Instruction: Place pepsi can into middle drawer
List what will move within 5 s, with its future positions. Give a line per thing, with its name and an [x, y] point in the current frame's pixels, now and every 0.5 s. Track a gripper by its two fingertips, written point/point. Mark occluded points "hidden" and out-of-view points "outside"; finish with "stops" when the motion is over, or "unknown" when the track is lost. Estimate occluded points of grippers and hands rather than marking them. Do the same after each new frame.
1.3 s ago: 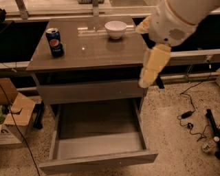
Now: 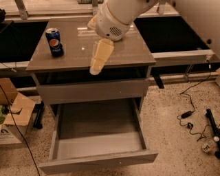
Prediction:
blue pepsi can: [55, 43] [55, 43] [55, 43] [55, 43] [55, 43] [54, 43] [51, 43] [49, 44] [49, 43] [49, 43] [46, 43]
robot gripper with yellow fingers: [94, 73]/[88, 26] [87, 69]/[81, 26] [79, 65]/[74, 26] [72, 62]/[67, 26] [67, 61]/[61, 27] [63, 60]/[55, 27] [58, 60]/[49, 28] [53, 59]/[46, 29] [49, 54]/[46, 32] [45, 48]/[46, 35] [40, 46]/[43, 35]

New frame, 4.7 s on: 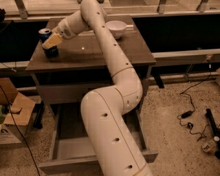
blue pepsi can: [48, 43] [44, 43] [45, 37] [53, 33] [65, 25] [70, 18] [70, 17] [78, 36] [88, 60] [100, 85] [110, 109]
robot gripper with yellow fingers: [43, 46]/[46, 35] [39, 46]/[42, 35] [41, 41]/[43, 29] [49, 38]/[51, 24] [62, 31]/[63, 15] [66, 23]/[68, 7] [66, 22]/[68, 7] [73, 41]/[76, 24] [83, 65]/[86, 48] [94, 91]/[100, 74] [104, 113]/[111, 100]

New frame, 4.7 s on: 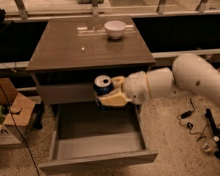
blue pepsi can: [104, 93] [110, 111] [108, 115] [111, 124] [113, 130] [114, 131] [116, 131] [113, 130] [111, 128] [109, 131] [109, 135]
robot gripper with yellow fingers: [99, 99]/[104, 83] [104, 115]/[110, 102] [103, 120]/[109, 107] [106, 128]/[111, 116] [108, 134]/[113, 123] [110, 134]/[115, 124] [112, 134]/[117, 124] [109, 133]/[113, 123] [107, 132]/[111, 121] [106, 135]/[110, 124] [105, 140]/[111, 124]

